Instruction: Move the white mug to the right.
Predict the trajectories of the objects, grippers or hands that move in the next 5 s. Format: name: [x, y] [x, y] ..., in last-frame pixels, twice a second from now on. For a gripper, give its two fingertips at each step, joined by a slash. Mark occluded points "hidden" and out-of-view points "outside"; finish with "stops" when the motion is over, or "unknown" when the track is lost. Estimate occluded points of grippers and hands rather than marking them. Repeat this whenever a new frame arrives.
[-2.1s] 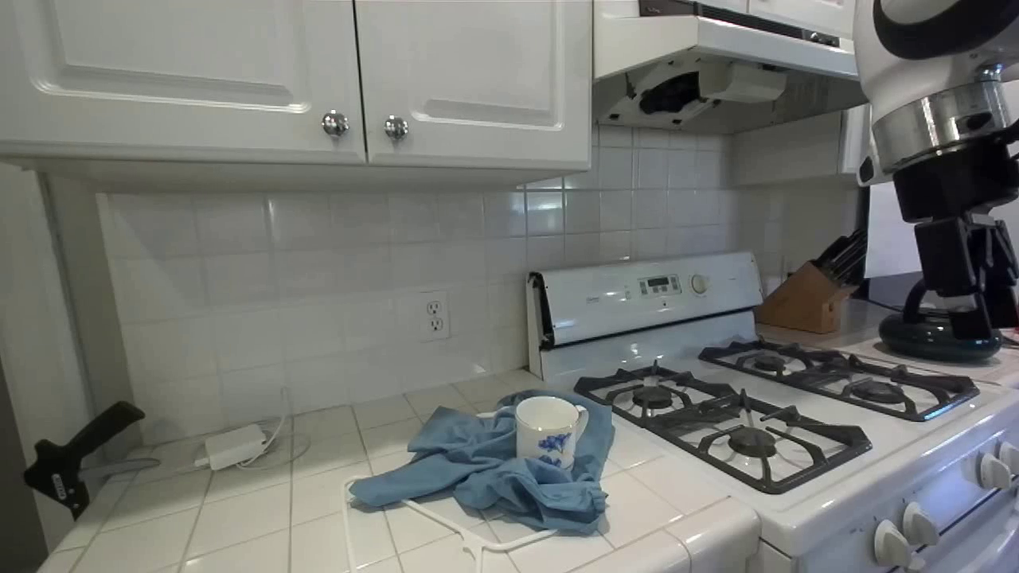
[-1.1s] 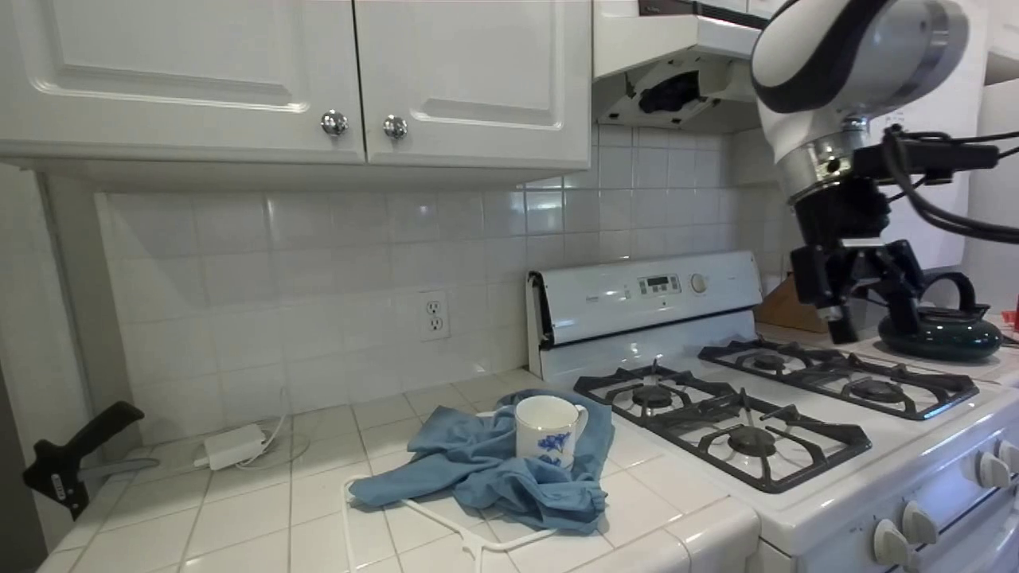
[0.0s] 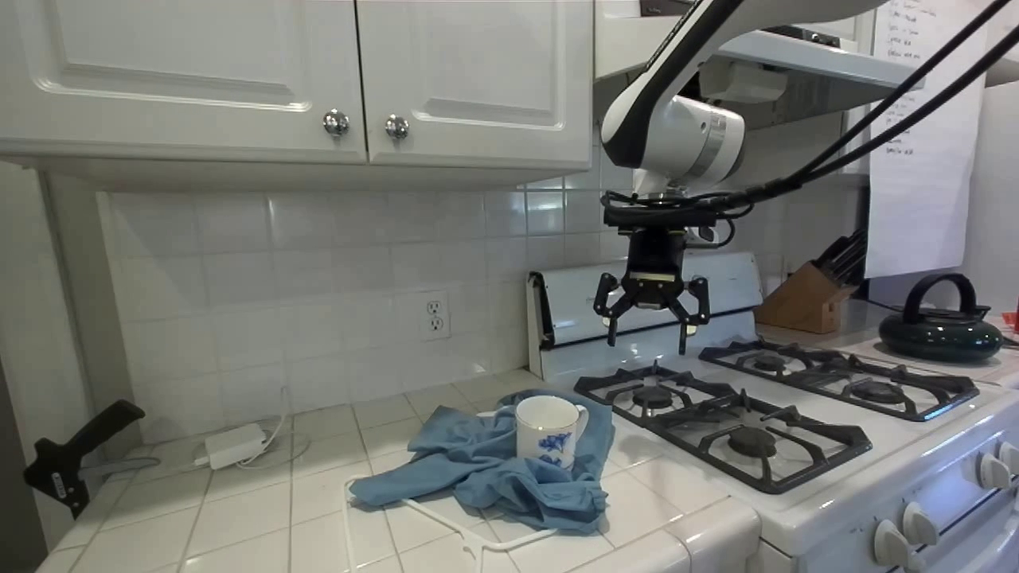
white mug with blue flowers: [548, 435] [548, 435] [548, 435] [548, 435] [548, 435] [548, 435] [548, 435] [548, 435] [550, 432] [559, 422] [568, 413]
gripper: [682, 354]/[617, 347] [684, 353]/[619, 346] [659, 358]/[600, 345] [635, 381]/[581, 364] [610, 397]/[560, 379] [596, 407]/[548, 389] [597, 411]/[550, 394] [588, 415]/[560, 404] [584, 424]/[576, 421] [584, 423]/[576, 419] [593, 400]/[585, 397]

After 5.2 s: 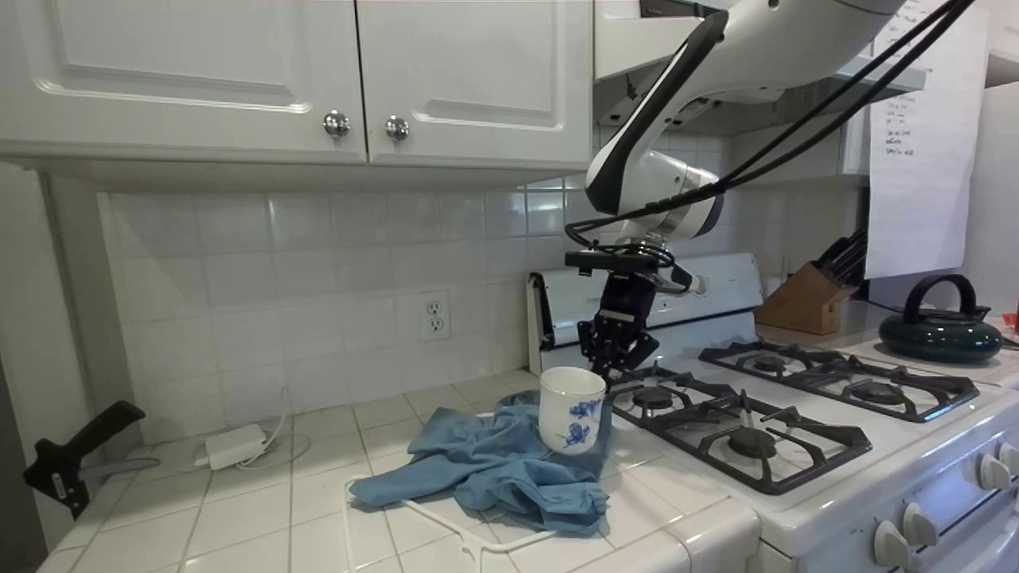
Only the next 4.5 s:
white mug with blue flowers: [572, 409] [595, 420] [618, 432] [633, 439] stops
gripper: [604, 393]/[595, 390] [631, 398]/[622, 395] [656, 413]/[647, 411] [672, 419]/[664, 417] [672, 421]/[663, 418] [663, 417]/[655, 414] [663, 420]/[649, 414] [670, 397]/[632, 381] [709, 341]/[645, 336] [773, 269]/[693, 290]

